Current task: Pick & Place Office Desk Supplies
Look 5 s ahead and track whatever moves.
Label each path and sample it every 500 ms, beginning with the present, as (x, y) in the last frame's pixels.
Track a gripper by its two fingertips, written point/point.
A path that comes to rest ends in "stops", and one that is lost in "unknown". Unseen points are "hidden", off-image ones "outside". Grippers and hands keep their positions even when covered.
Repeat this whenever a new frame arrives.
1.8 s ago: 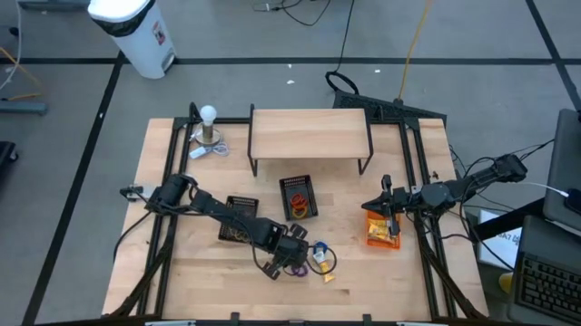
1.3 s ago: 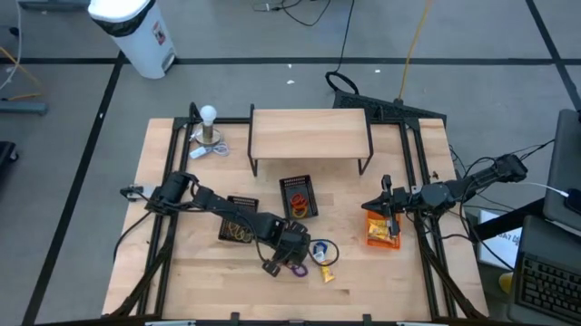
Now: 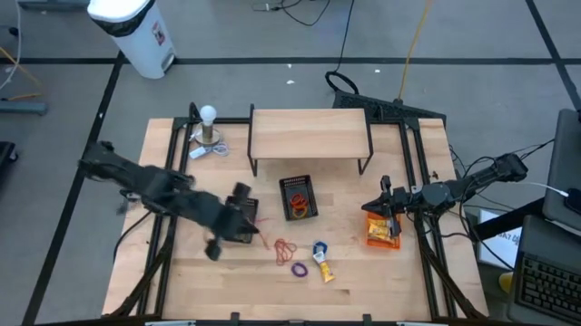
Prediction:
red rubber band: (261, 233) (222, 208) (220, 201) (221, 197) (228, 202) hidden hidden hidden hidden hidden hidden
robot's left gripper: (259, 230)/(259, 230) (224, 195)/(224, 195) (219, 198)/(219, 198) (219, 192)/(219, 192) (233, 193)/(233, 193) (240, 211)/(240, 211) (240, 217)/(240, 217) (239, 217)/(238, 224) (237, 211)/(235, 227) (240, 206)/(238, 227) (236, 200)/(234, 221)

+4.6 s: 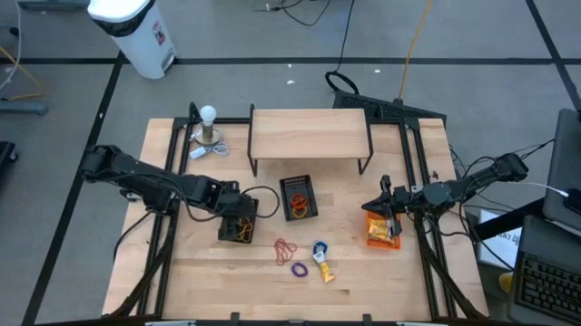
robot's left gripper: (240, 205)/(239, 226) (237, 200)/(235, 220) (237, 193)/(237, 194) (221, 185)/(221, 185) (230, 191)/(230, 192) stops
robot's right gripper: (362, 207)/(362, 207) (362, 207)/(362, 207) (362, 207)/(362, 207) (361, 208)/(361, 208) (361, 207)/(361, 207) (357, 205)/(357, 205) (335, 219)/(335, 219) (311, 267)/(309, 259) (303, 286)/(299, 275) (306, 278)/(304, 269) (307, 268)/(306, 267)

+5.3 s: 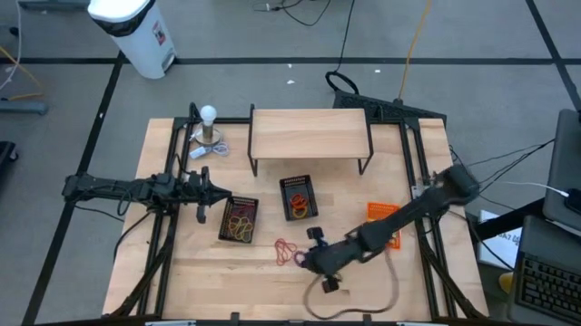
purple hair tie: (300, 258) (344, 202) (364, 189) (365, 189) (361, 189) (353, 184) (329, 182) hidden hidden (298, 200) (298, 200)
robot's left gripper: (232, 194)/(232, 194) (231, 190)/(230, 191) (231, 190)/(231, 190) (230, 184)/(231, 184) stops
robot's right gripper: (302, 267)/(302, 266) (343, 212)/(343, 212) (362, 195)/(362, 195) (366, 190)/(366, 190) (362, 194)/(362, 194) (355, 189)/(355, 189) (320, 185)/(320, 185) (299, 195)/(299, 195) (294, 204)/(294, 201) (302, 189)/(302, 178) (362, 164)/(362, 164)

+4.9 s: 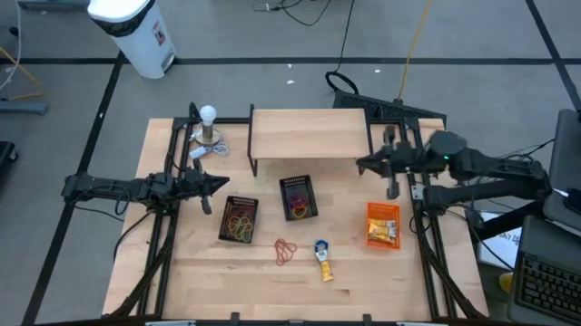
robot's right gripper: (355, 161)/(355, 161) (372, 173)/(372, 173) (370, 180)/(370, 180) (365, 186)/(365, 186) (359, 190)/(359, 186) (355, 192)/(355, 187) (340, 233)/(341, 227) (329, 270)/(333, 260) (317, 268)/(329, 259) (331, 265)/(339, 257) (339, 265)/(340, 261)

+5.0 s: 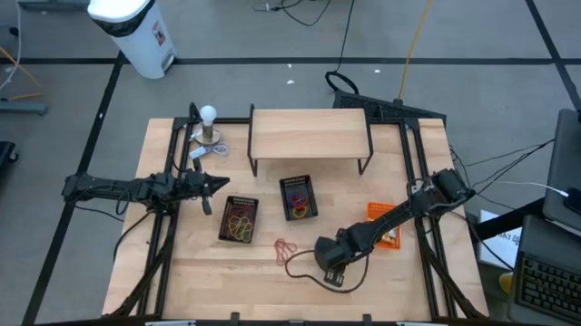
yellow and white glue tube: hidden hidden hidden (386, 192) (380, 196) (379, 196) (379, 195) (377, 209) (381, 216) stops
robot's right gripper: (339, 265)/(340, 261) (330, 259)/(328, 254) (371, 210)/(369, 204) (381, 195)/(379, 190) (377, 201)/(376, 196) (375, 201)/(373, 196) (382, 197)/(382, 193) (382, 215)/(382, 211) (384, 220)/(385, 214) (373, 219)/(373, 206) (370, 194)/(370, 194)

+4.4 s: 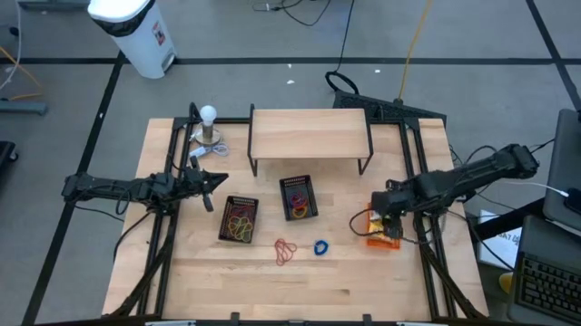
robot's left gripper: (228, 174)/(228, 176) (228, 174)/(228, 175) (228, 174)/(228, 175) (242, 186)/(242, 186) (278, 236)/(278, 238) (291, 246)/(288, 254) (291, 247)/(287, 255) (291, 245)/(288, 253) (293, 246)/(291, 252) (290, 251)/(290, 251) (291, 243)/(291, 243)
robot's right gripper: (380, 223)/(382, 210) (369, 197)/(369, 196) (373, 192)/(373, 192) (371, 192)/(371, 192) (370, 190)/(370, 190) (367, 194)/(367, 194) stops

